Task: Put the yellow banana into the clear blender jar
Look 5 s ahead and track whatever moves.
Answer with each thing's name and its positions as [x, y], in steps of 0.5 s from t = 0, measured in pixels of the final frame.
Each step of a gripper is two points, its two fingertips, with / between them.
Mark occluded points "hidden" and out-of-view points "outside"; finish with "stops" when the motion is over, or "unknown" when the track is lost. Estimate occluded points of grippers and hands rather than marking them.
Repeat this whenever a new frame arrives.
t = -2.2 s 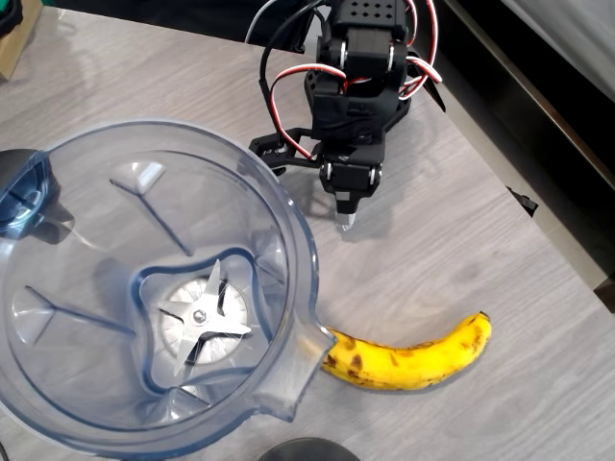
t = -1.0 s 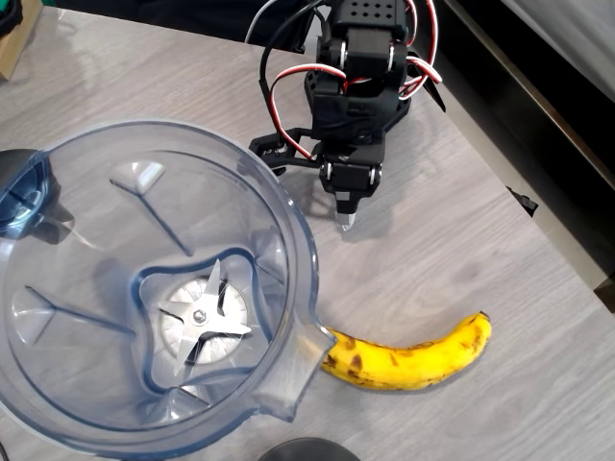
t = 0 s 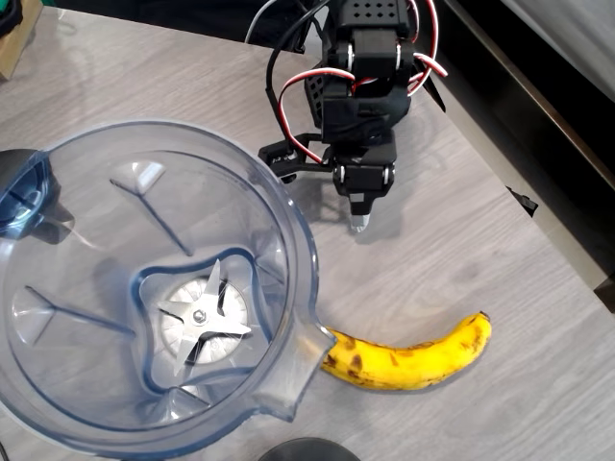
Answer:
yellow banana: [399, 359] [399, 359] [399, 359] [399, 359] [399, 359] [399, 358] [399, 354] [463, 387] [562, 439] [573, 428] [323, 206]
gripper: [356, 224]/[356, 224] [386, 233]/[386, 233] [466, 292]/[472, 308] [442, 306]/[453, 355] [439, 336]/[449, 385] [438, 336]/[445, 370] [440, 334]/[444, 355] [486, 349]/[494, 373] outside outside outside

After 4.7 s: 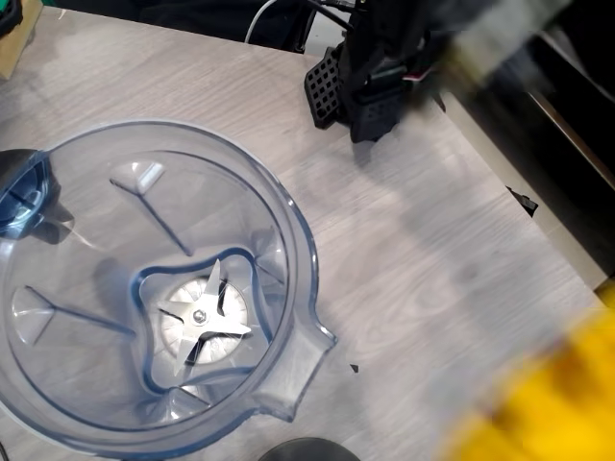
yellow banana: [562, 413] [163, 67] [147, 180] [130, 293] [156, 308] [179, 328] [178, 352] [172, 356] [136, 357] [115, 357] [115, 357]
gripper: outside outside [188, 130]/[155, 101] [120, 306]/[84, 310] [232, 257]/[212, 266] [182, 339]/[158, 358] [180, 360]/[158, 380] [181, 363]/[137, 402] [167, 281]/[108, 305] [297, 157]/[269, 157] [337, 222]/[337, 222]

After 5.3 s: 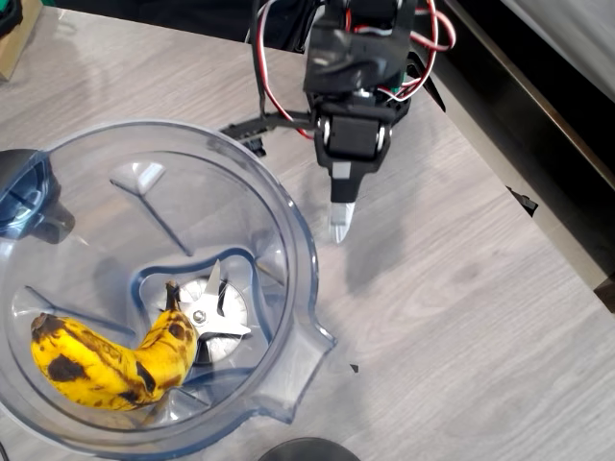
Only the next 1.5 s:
gripper: [334, 243]/[334, 243] [333, 241]/[333, 241] [336, 221]/[336, 221] [336, 221]/[336, 221]

